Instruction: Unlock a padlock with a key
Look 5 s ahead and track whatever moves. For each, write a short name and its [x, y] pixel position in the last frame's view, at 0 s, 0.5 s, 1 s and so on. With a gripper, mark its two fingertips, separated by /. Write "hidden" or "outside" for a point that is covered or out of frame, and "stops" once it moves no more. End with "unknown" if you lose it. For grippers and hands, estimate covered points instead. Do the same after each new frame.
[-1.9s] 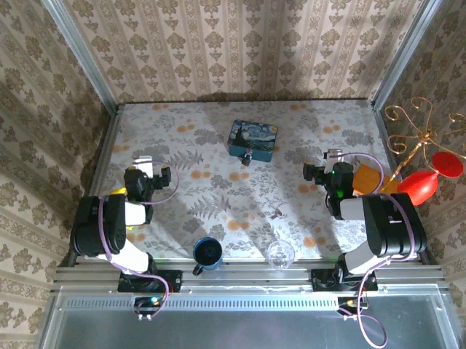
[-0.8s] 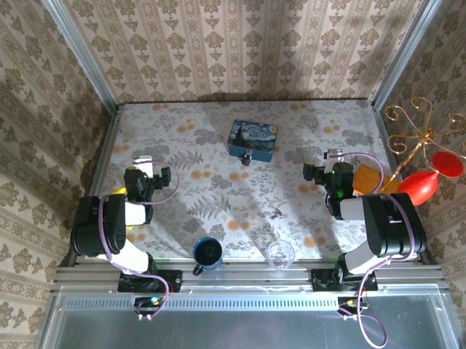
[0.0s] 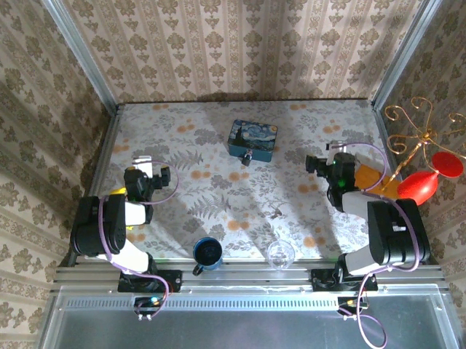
small silver keys on a ring: [277, 214] [277, 214] [277, 214] [277, 214] [277, 214] [277, 214] hidden hidden hidden hidden [246, 159]
robot's left gripper: [138, 164]/[163, 162] [140, 152]/[167, 151] [156, 154]/[183, 154] [156, 156]/[183, 154] [155, 157]/[182, 153] [155, 157]/[182, 153] [157, 157]/[183, 153] [175, 152]/[199, 152] [204, 157]/[222, 159] [222, 158]/[236, 166] [242, 161]/[248, 167]
robot's right gripper: [313, 155]/[338, 155] [309, 151]/[337, 155] [284, 190]/[308, 189] [269, 211]/[283, 207] [273, 212]/[282, 210] [276, 213]/[279, 212] [277, 205]/[277, 205] [272, 187]/[272, 187] [260, 167]/[260, 167] [256, 161]/[256, 161] [251, 154]/[251, 154]

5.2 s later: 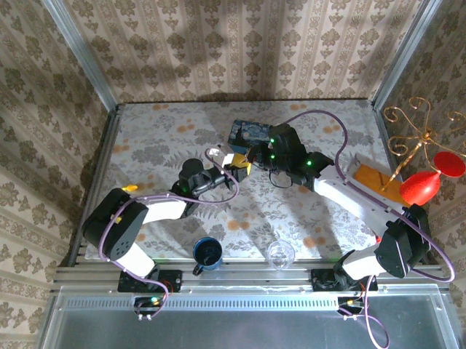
small silver keys on a ring: [246, 159] [247, 157] [247, 157] [249, 156] [250, 156] [251, 155] [256, 155] [260, 154] [263, 154] [258, 153] [252, 148]
robot's left gripper: [247, 155]/[252, 161] [253, 158]/[253, 159] [249, 157]/[249, 157] [245, 159]/[245, 159] [250, 155]/[250, 155] [250, 153]/[250, 153] [249, 153]/[249, 153] [246, 147]/[250, 154] [214, 135]/[235, 161] [214, 132]/[224, 139] [232, 137]/[236, 141]
robot's right gripper: [249, 154]/[249, 154] [250, 154]/[250, 154] [249, 152]/[255, 155] [254, 154]/[263, 158] [252, 163]/[259, 166] [250, 159]/[255, 161] [249, 158]/[252, 160] [250, 157]/[250, 157] [270, 154]/[270, 154] [263, 156]/[263, 156] [257, 146]/[257, 146]

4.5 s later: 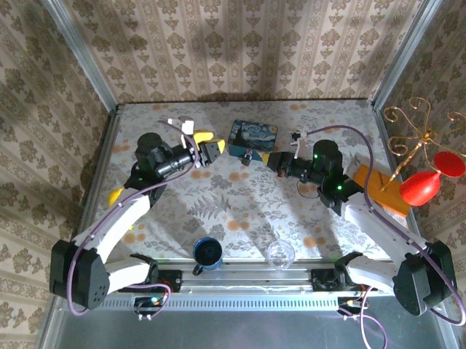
small silver keys on a ring: [258, 153] [252, 148] [248, 144] [244, 146] [240, 147] [232, 151] [234, 154] [237, 158] stops
robot's left gripper: [213, 132]/[224, 138] [232, 137]/[236, 140] [243, 138]/[244, 140] [244, 138]/[244, 138] [238, 136]/[238, 136] [230, 142]/[230, 142] [236, 157]/[236, 157] [239, 154]/[240, 155] [240, 155]/[240, 155] [238, 150]/[238, 151] [238, 149]/[238, 150]
robot's right gripper: [264, 156]/[264, 156] [257, 147]/[257, 147] [250, 147]/[250, 147] [247, 149]/[247, 149] [246, 152]/[251, 149] [259, 158]/[270, 148] [247, 168]/[256, 155] [236, 168]/[243, 155] [233, 165]/[237, 156] stops

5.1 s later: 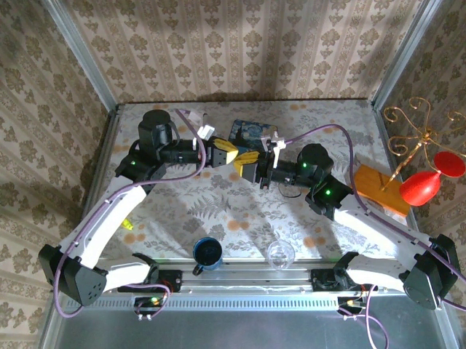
small silver keys on a ring: [236, 160] [248, 157] [260, 154] [270, 152] hidden hidden hidden hidden hidden hidden hidden
blue Starry Night tin box: [252, 140] [252, 140] [252, 140] [252, 140] [252, 140] [252, 140] [251, 140] [245, 148] [238, 160] [234, 167] [234, 167]
small dark padlock: hidden hidden hidden [247, 159] [247, 159] [247, 159] [247, 159] [244, 165] [239, 178] [236, 185] hidden
robot's left gripper: [238, 150]/[238, 150] [238, 149]/[238, 149] [220, 128]/[231, 144] [199, 127]/[222, 127] [215, 136]/[236, 134] [228, 135]/[247, 133] [231, 136]/[250, 134] [226, 148]/[246, 146] [216, 166]/[239, 164] [210, 168]/[233, 166] [220, 185]/[237, 185]
robot's right gripper: [234, 162]/[236, 159] [236, 160]/[236, 160] [249, 152]/[249, 152] [277, 153]/[277, 153] [287, 142]/[287, 142] [285, 145]/[285, 145] [277, 144]/[277, 144] [272, 146]/[272, 146] [264, 163]/[264, 163] [264, 161]/[264, 161] [272, 162]/[272, 162]

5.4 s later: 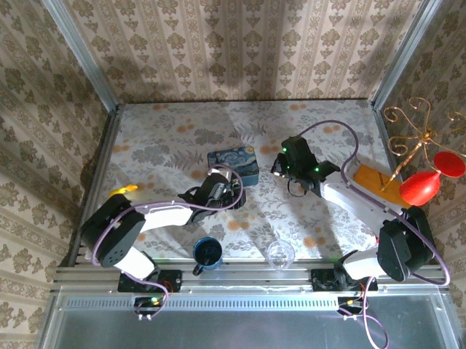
blue Starry Night tin box: [233, 168] [233, 164] [233, 162] [233, 162] [233, 162] [233, 161] [233, 160] [234, 160] [237, 161] [239, 161] [241, 161]
robot's left gripper: [227, 191]/[245, 191] [231, 180]/[250, 180] [230, 180]/[246, 180] [230, 179]/[245, 179] [229, 179]/[243, 178] [230, 178]/[243, 177] [233, 178]/[241, 177] [239, 174]/[245, 173] [245, 180]/[252, 178] [249, 181]/[255, 178] [251, 180]/[257, 177]
robot's right gripper: [278, 163]/[278, 163] [281, 162]/[281, 162] [284, 162]/[284, 162] [284, 163]/[284, 163] [285, 163]/[285, 163] [285, 164]/[285, 164] [285, 165]/[285, 165] [282, 186]/[282, 186] [271, 198]/[271, 198] [264, 201]/[264, 201] [258, 198]/[258, 198]

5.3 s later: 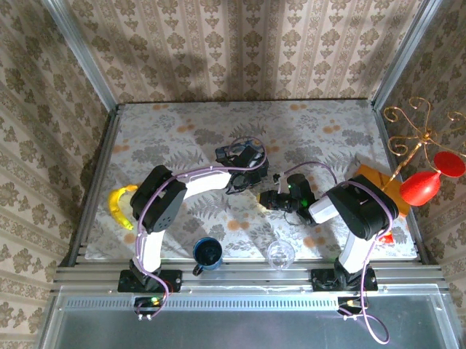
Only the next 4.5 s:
small silver keys on a ring: [255, 194] [255, 194] [255, 193] [254, 193] [254, 192] [253, 191] [253, 191] [253, 191] [253, 188] [257, 184]
robot's right gripper: [258, 197]/[258, 197] [258, 196]/[258, 196] [258, 195]/[258, 195] [258, 195]/[258, 195] [258, 194]/[258, 194] [258, 193]/[258, 193] [258, 193]/[258, 193] [258, 193]/[258, 193] [257, 188]/[257, 188] [260, 185]/[260, 185]

